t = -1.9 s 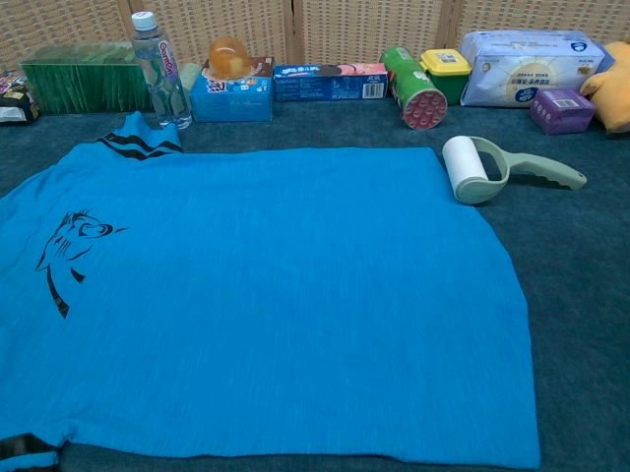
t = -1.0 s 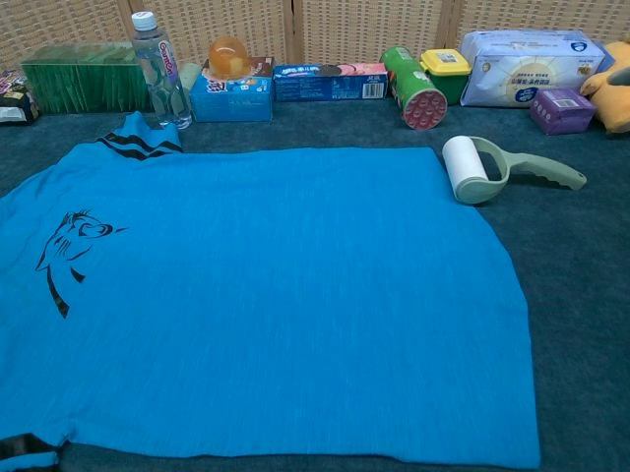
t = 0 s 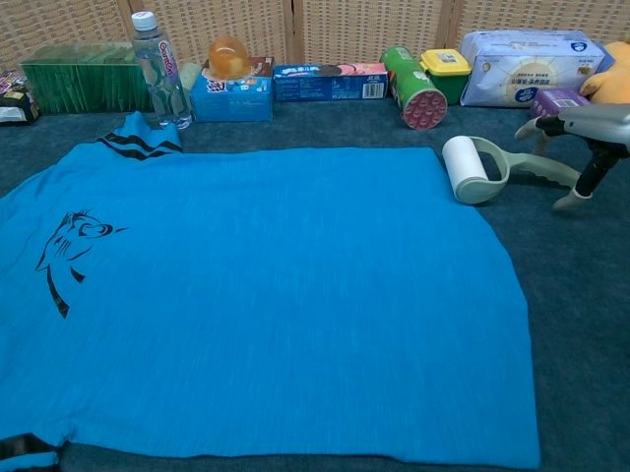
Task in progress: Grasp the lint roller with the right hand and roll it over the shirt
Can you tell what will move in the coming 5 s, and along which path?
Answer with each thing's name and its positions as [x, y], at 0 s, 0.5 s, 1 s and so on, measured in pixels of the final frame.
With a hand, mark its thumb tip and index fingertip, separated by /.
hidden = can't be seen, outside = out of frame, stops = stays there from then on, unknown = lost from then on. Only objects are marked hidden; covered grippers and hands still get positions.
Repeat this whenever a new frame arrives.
green lint roller: [500, 169] [500, 169] [502, 170] [505, 171] [505, 172] [504, 172] [502, 168] [502, 164] [506, 153] [509, 140] [510, 147]
right robot hand: [553, 206]/[516, 136] [539, 200]/[514, 146] [529, 191]/[512, 151] [524, 183]/[510, 152] [524, 194]/[506, 153] [521, 197]/[503, 152] [517, 184]/[499, 152] [518, 173]/[498, 153] [525, 160]/[503, 141] [531, 145]/[506, 127] [530, 151]/[505, 132]

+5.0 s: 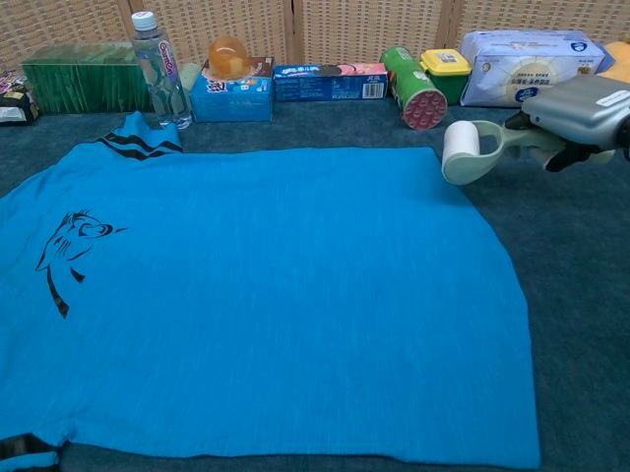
green lint roller: [510, 147] [505, 147] [485, 143] [443, 162] [407, 189] [353, 207] [298, 221] [315, 222] [409, 207] [488, 185] [546, 186]
right robot hand: [531, 151]/[505, 132] [527, 150]/[499, 129] [507, 145]/[479, 126] [470, 157]/[438, 139] [440, 177]/[406, 161] [388, 196]/[353, 179] [332, 210]/[298, 193] [349, 209]/[314, 192] [442, 194]/[406, 177] [520, 171]/[485, 153] [576, 146]/[529, 126]

